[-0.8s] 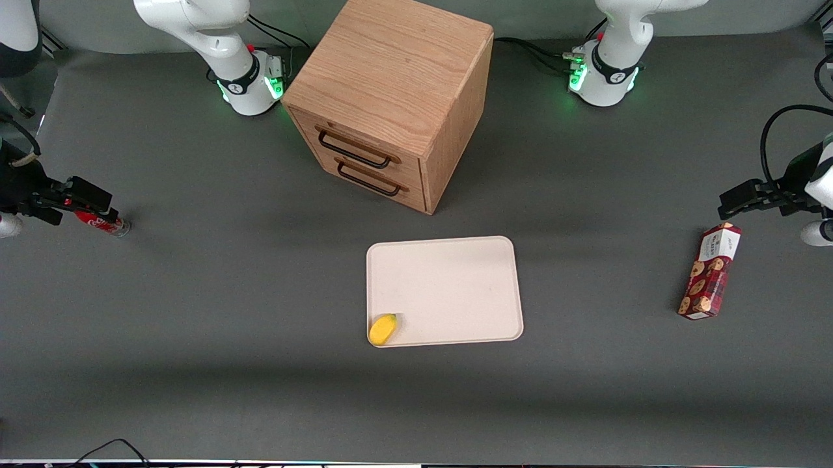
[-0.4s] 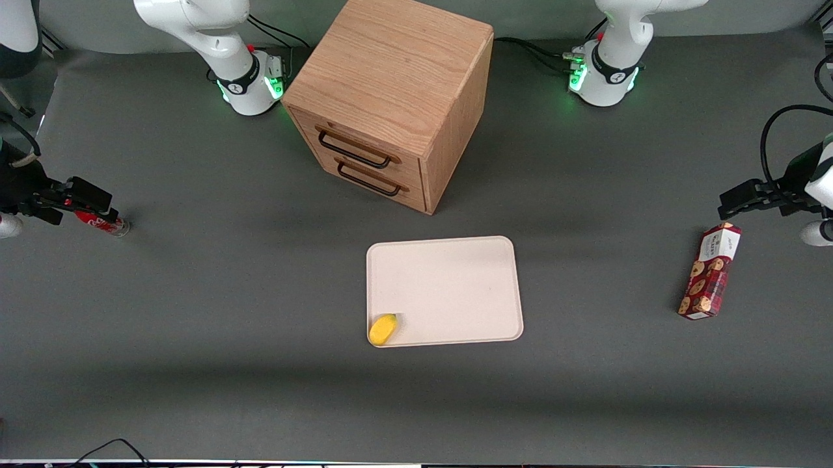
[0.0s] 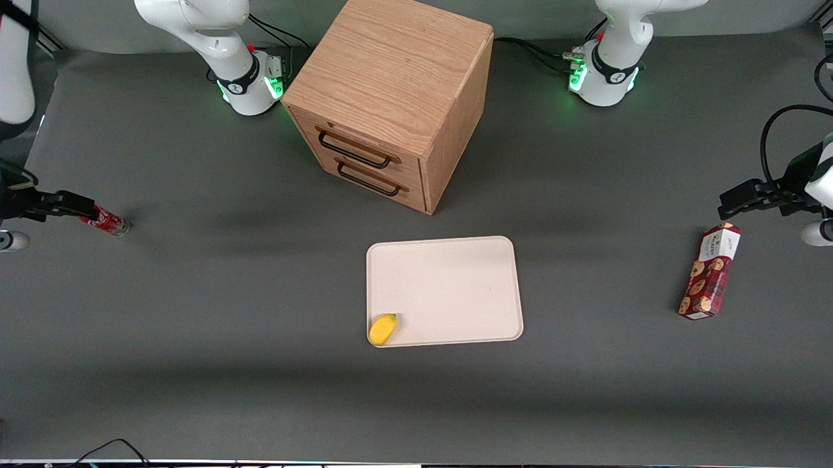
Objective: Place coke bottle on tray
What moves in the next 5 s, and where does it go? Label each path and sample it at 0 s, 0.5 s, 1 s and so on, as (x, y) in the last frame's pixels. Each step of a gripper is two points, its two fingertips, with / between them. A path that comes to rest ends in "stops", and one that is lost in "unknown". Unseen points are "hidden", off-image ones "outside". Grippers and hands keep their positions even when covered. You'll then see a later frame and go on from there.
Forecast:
red coke bottle: (99, 217) (99, 217) (99, 217) (99, 217) (99, 217) (99, 217) (99, 218) (99, 224) (125, 230) (190, 236) (287, 249)
gripper: (50, 216)/(97, 216) (17, 212)/(60, 207) (33, 203)/(72, 199) (44, 202)/(82, 199) (49, 205)/(86, 202) (56, 209)/(92, 205) (66, 210)/(89, 208) (74, 213)/(87, 212) (46, 221)/(61, 220) (103, 220)/(120, 223) (263, 235)/(279, 241)

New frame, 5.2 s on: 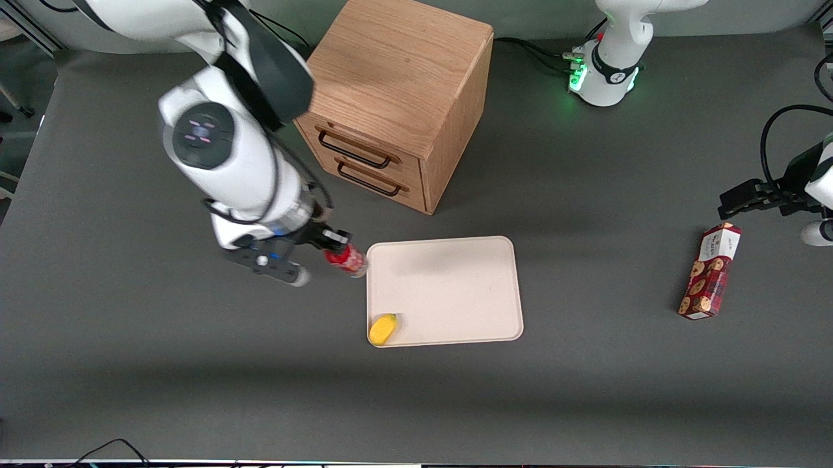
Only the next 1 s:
red coke bottle: (344, 257) (378, 273) (383, 277)
gripper: (322, 245)/(338, 250) (362, 263)/(376, 268) (370, 270)/(385, 273)

